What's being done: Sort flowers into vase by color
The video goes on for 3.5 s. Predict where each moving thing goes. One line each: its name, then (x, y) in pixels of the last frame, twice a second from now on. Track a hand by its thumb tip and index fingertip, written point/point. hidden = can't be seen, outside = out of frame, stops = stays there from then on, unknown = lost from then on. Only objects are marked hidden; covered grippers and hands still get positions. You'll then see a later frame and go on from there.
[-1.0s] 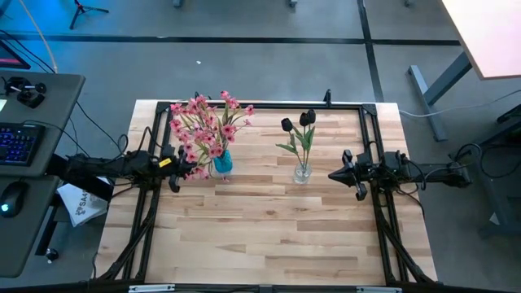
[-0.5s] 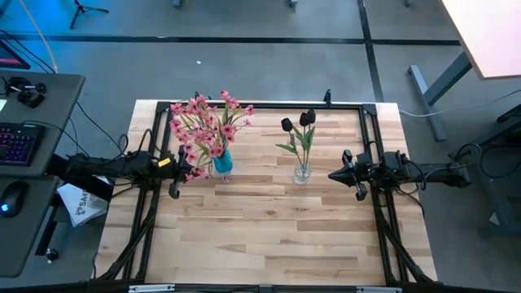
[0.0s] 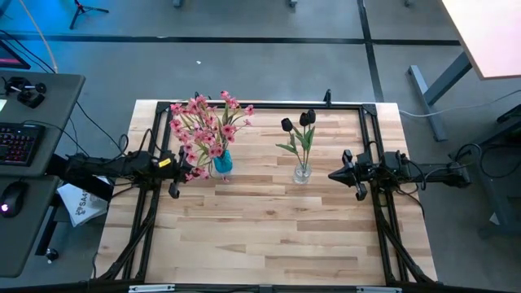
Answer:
human hand: outside outside (0, 223)/(4, 213) (0, 209)/(7, 198) (0, 200)/(7, 188) stops

